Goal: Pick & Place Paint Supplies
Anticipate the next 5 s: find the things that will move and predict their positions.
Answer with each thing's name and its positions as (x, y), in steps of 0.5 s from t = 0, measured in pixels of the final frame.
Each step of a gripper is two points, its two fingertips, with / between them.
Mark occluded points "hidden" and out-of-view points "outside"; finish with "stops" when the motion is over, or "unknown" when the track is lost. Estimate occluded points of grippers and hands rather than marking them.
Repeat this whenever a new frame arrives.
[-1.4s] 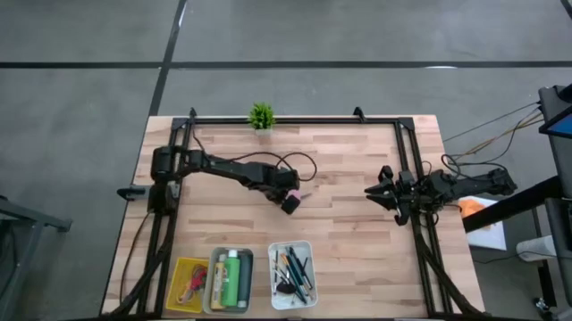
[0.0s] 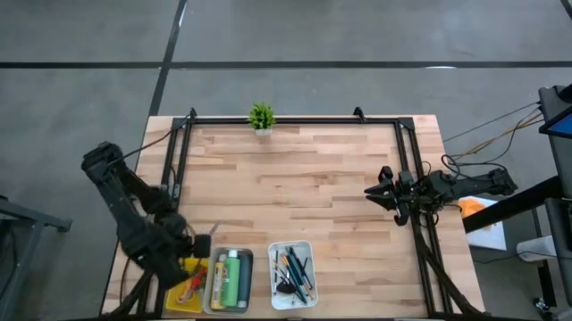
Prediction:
pink-handled scissors: (203, 239) (190, 263) (190, 277) (191, 278) (192, 279) (192, 280) (194, 282) stops
robot's left gripper: (194, 246)/(194, 246) (174, 271)/(174, 271) (172, 285)/(172, 285) (174, 283)/(174, 283) (180, 275)/(180, 275) (182, 277)/(182, 277) (181, 275)/(185, 279) (176, 274)/(181, 278) (193, 256)/(198, 259) (238, 222)/(242, 225) (289, 177)/(291, 181)

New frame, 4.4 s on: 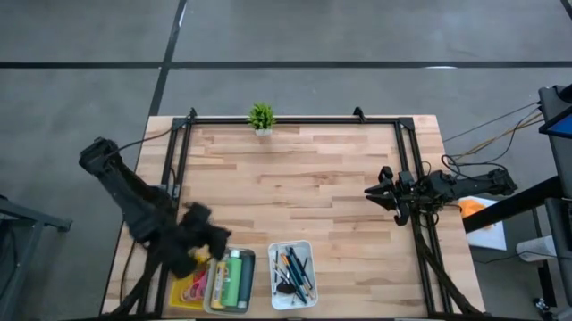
robot's left gripper: (226, 229)/(230, 232) (285, 181)/(287, 186) (282, 176)/(282, 176) (240, 176)/(240, 176) (221, 176)/(221, 176) (220, 178)/(220, 178) (227, 185)/(227, 185) stops

